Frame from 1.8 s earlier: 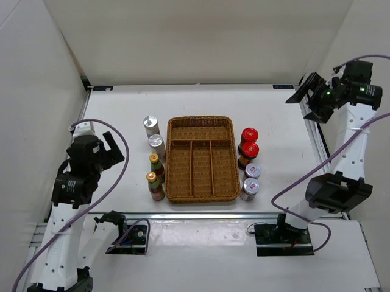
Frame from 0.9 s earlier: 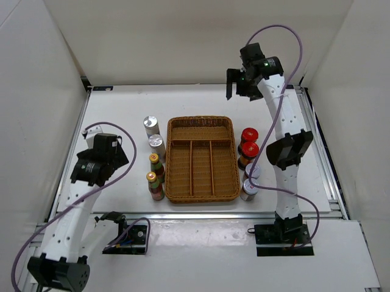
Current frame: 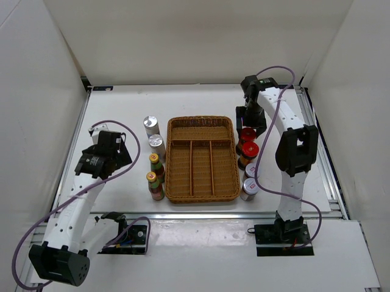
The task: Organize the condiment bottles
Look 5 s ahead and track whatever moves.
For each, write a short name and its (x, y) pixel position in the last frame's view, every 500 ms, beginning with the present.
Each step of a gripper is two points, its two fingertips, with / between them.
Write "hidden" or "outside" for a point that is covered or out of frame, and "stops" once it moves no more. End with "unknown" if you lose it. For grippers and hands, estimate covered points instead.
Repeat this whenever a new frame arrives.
red-lidded sauce jar: (246, 141) (244, 121) (224, 120) (214, 121) stops
red-lidded sauce jar: (248, 156) (248, 156) (248, 156) (248, 156) (248, 156) (248, 156) (248, 152) (249, 144) (245, 137) stops
robot's left gripper: (101, 168)/(123, 159) (103, 168)/(124, 160) (105, 169)/(126, 160) (105, 169)/(126, 160) (106, 169)/(127, 160) (109, 169)/(130, 161) stops
robot's right gripper: (240, 137)/(256, 137) (239, 113)/(255, 114) (224, 97)/(239, 97) (209, 116)/(223, 114) (212, 105)/(233, 102) (245, 144)/(267, 145) (243, 155)/(260, 155) (248, 130)/(257, 129) (238, 96)/(258, 97) (236, 114)/(255, 116) (235, 127)/(252, 128)

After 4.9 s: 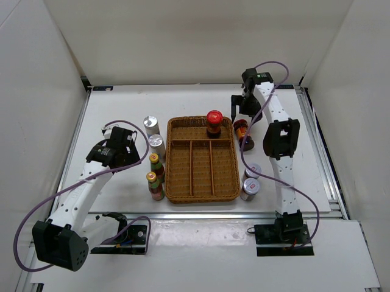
red-lidded sauce jar: (244, 135) (244, 135) (245, 135) (248, 115) (247, 105) (239, 99) (213, 107) (196, 117) (194, 123) (191, 125) (190, 124)
robot's left gripper: (112, 169)/(133, 162) (112, 169)/(133, 163) (112, 170)/(133, 163) (112, 170)/(133, 163) (112, 170)/(133, 163) (112, 170)/(133, 163) (115, 169)/(136, 163) (120, 169)/(141, 164) stops
robot's right gripper: (233, 123)/(250, 125) (237, 139)/(249, 139) (237, 134)/(250, 135) (241, 118)/(255, 120) (242, 102)/(257, 103) (239, 98)/(255, 100) (202, 101)/(216, 99) (190, 117)/(204, 115) (188, 122)/(202, 119) (182, 118)/(200, 115) (200, 76)/(224, 74)

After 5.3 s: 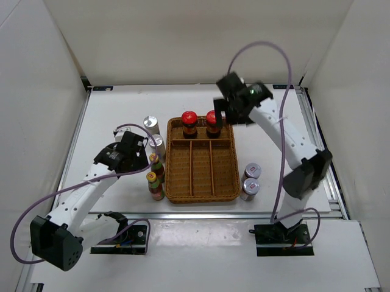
small white-lidded jar: (251, 173) (251, 173) (251, 173) (253, 174) (251, 162) (232, 148) (223, 150) stops
small white-lidded jar: (249, 189) (249, 189) (249, 189) (249, 189) (249, 189) (249, 189) (249, 189) (249, 189) (249, 189) (250, 190) (250, 179)
robot's right gripper: (223, 126)/(246, 124) (241, 160)/(263, 160) (243, 168)/(258, 168) (244, 170)/(260, 170) (248, 144)/(263, 144) (225, 143)/(239, 141) (216, 149)/(230, 145) (225, 138)/(245, 134) (242, 180)/(264, 177) (244, 191)/(260, 191) (244, 186)/(260, 186)

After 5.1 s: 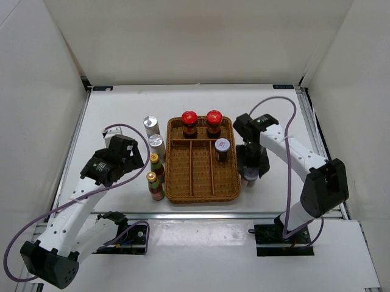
small white-lidded jar: (250, 176) (227, 163) (226, 173) stops
silver-lidded white shaker: (152, 129) (152, 129) (152, 129) (152, 129) (152, 129) (152, 129) (153, 124) (163, 111) (199, 144) (199, 154) (200, 153)
robot's left gripper: (115, 167)/(137, 161) (116, 169)/(138, 163) (118, 167)/(140, 163) (119, 145)/(142, 140) (134, 123)/(153, 117) (141, 126)/(159, 121) (144, 125)/(157, 121) (157, 103)/(173, 100) (191, 141)/(206, 143) (191, 148)/(211, 151) (167, 114)/(190, 111)
robot's right gripper: (243, 177)/(258, 176) (221, 166)/(236, 163) (220, 178)/(239, 174) (226, 168)/(248, 165) (234, 171)/(258, 170) (232, 169)/(255, 163) (231, 168)/(253, 160) (244, 164)/(268, 161) (245, 168)/(269, 165) (246, 171)/(270, 167) (246, 173)/(269, 168)

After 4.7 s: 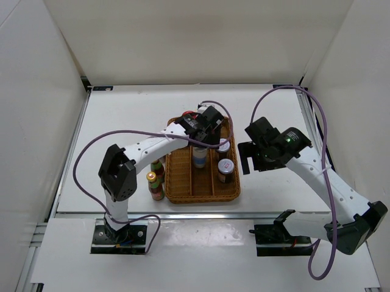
silver-lidded white shaker: (158, 148) (158, 148) (158, 148) (156, 142) (155, 136) (155, 136) (155, 136) (154, 131) (151, 113) (168, 130) (196, 145)
robot's left gripper: (192, 143)/(213, 146) (136, 119)/(157, 111) (143, 149)/(163, 143) (154, 135)/(156, 134) (143, 120)/(164, 114) (146, 121)/(162, 113) (147, 132)/(162, 124) (147, 127)/(158, 121) (141, 104)/(153, 97) (162, 104)/(178, 101) (190, 123)/(206, 127)
robot's right gripper: (246, 171)/(270, 167) (244, 174)/(267, 169) (242, 174)/(265, 169) (241, 176)/(264, 171) (240, 177)/(262, 171) (239, 178)/(261, 172) (240, 178)/(261, 172) (238, 180)/(260, 172) (239, 178)/(260, 171) (241, 177)/(263, 170) (248, 177)/(272, 172)

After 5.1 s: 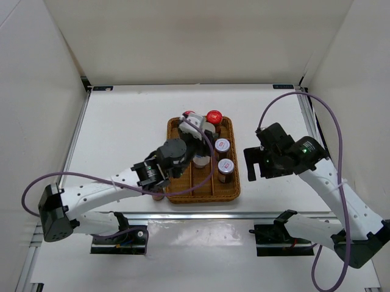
silver-lidded white shaker: (204, 145) (211, 163) (208, 173) (206, 177) (203, 181) stops
yellow-capped sauce bottle: hidden (157, 168) (157, 168) (157, 168) (157, 168) hidden (157, 168) (157, 168) (157, 168) (157, 141) (168, 132)
robot's left gripper: (202, 127)/(218, 133) (213, 150)/(225, 161) (208, 161)/(220, 171) (205, 165)/(217, 175) (202, 164)/(219, 177) (196, 133)/(219, 142) (140, 137)/(165, 137) (141, 163)/(163, 165) (148, 161)/(163, 160) (147, 143)/(157, 143) (161, 120)/(171, 120)
robot's right gripper: (249, 177)/(273, 173) (248, 178)/(271, 175) (247, 181)/(270, 177) (247, 182)/(269, 177) (247, 183)/(269, 179) (245, 183)/(267, 179) (240, 181)/(262, 177) (230, 174)/(251, 169) (228, 172)/(249, 166) stops

